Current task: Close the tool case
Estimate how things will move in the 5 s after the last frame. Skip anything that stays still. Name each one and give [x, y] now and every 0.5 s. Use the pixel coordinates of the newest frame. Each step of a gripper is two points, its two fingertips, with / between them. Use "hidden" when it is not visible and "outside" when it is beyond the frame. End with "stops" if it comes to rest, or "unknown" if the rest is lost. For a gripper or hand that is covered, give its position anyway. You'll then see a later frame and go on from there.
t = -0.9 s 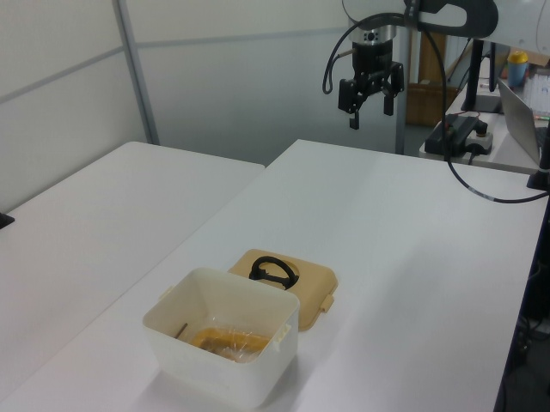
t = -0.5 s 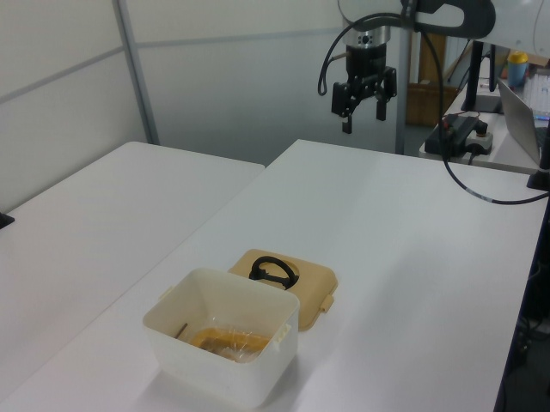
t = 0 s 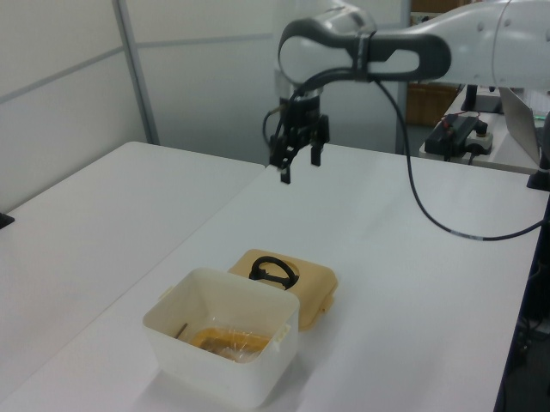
tan tool case lid with black handle: [277, 288] [277, 288] [277, 288] [277, 288] [277, 288] [276, 289] [279, 282] [290, 256] [296, 228] [269, 235] [246, 259]
gripper: [317, 164]/[290, 180] [300, 192]/[273, 209] [290, 218]/[263, 238] [287, 244]/[261, 267] [282, 256]/[261, 275] [277, 263]/[267, 272] [277, 262]/[274, 265] [291, 233]/[288, 235] [296, 200]/[293, 203] [270, 203]/[267, 205] [243, 227]/[240, 230]

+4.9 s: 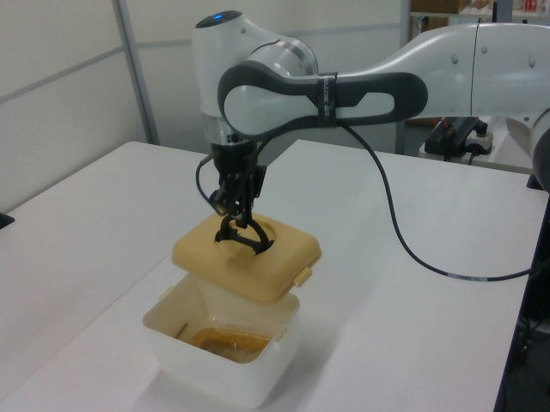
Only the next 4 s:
tan tool case lid with black handle: [247, 255] [239, 280] [233, 299] [230, 306] stops
gripper: [247, 222]/[243, 225] [235, 244]/[232, 247] [229, 264]/[226, 268] [228, 273]/[224, 278] [236, 262]/[216, 284] [257, 225]/[227, 257] [300, 169]/[274, 198] [317, 157]/[294, 185] [335, 143]/[312, 166]

